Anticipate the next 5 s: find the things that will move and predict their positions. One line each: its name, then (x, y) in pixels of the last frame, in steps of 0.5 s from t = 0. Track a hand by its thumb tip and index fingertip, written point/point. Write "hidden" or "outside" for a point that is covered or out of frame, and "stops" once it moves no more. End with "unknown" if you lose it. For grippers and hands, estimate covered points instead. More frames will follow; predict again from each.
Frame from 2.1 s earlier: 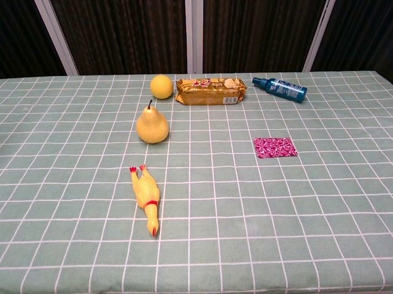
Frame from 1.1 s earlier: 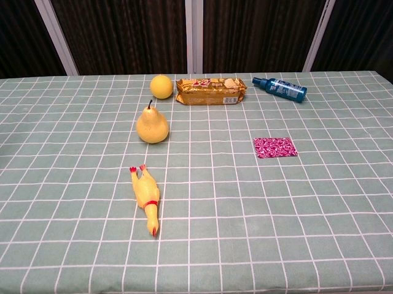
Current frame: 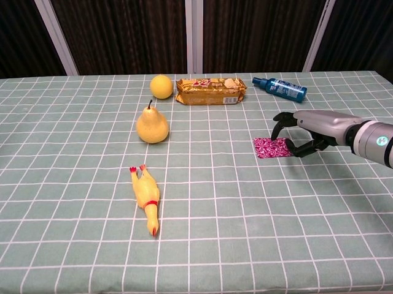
pink patterned playing card: (275, 148) (278, 155) (282, 167) (283, 169) (282, 171) (284, 176) stops
pink patterned playing card: hidden hidden (278, 151) (278, 151) (278, 151) (278, 151) (284, 151) (302, 151) (318, 151) stops
robot hand: (287, 140)/(273, 139) (290, 154)/(275, 152) (299, 166)/(281, 164) (300, 161)/(283, 159) (295, 167)/(278, 164) (297, 163)/(279, 160) (289, 154)/(274, 150) (304, 155)/(289, 151) (318, 151)/(302, 143) (296, 159)/(280, 135) (286, 160)/(272, 137)

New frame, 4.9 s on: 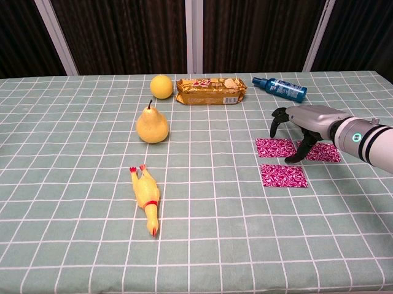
pink patterned playing card: (276, 148) (276, 148) (275, 147) (276, 149) (284, 151) (285, 168) (285, 173) stops
robot hand: (286, 160)/(272, 137) (283, 159)/(273, 140) (284, 157)/(273, 137) (287, 159)/(274, 137) (296, 162)/(284, 139) (298, 180)/(285, 157) (296, 186)/(283, 161) (297, 188)/(282, 160) (323, 154)/(311, 129) (325, 164)/(315, 141) (324, 163)/(314, 142)

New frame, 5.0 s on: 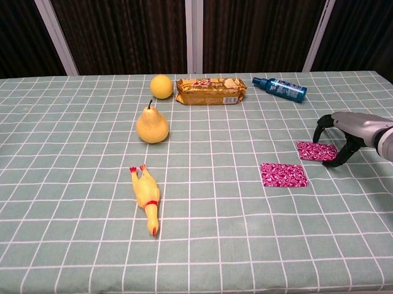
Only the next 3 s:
pink patterned playing card: (318, 151) (318, 153) (308, 146) (285, 170) (285, 174) stops
robot hand: (324, 163)/(314, 142) (324, 163)/(316, 142) (317, 158)/(307, 137) (295, 181)/(282, 159) (295, 184)/(283, 160) (308, 173)/(294, 145) (339, 138)/(324, 108)

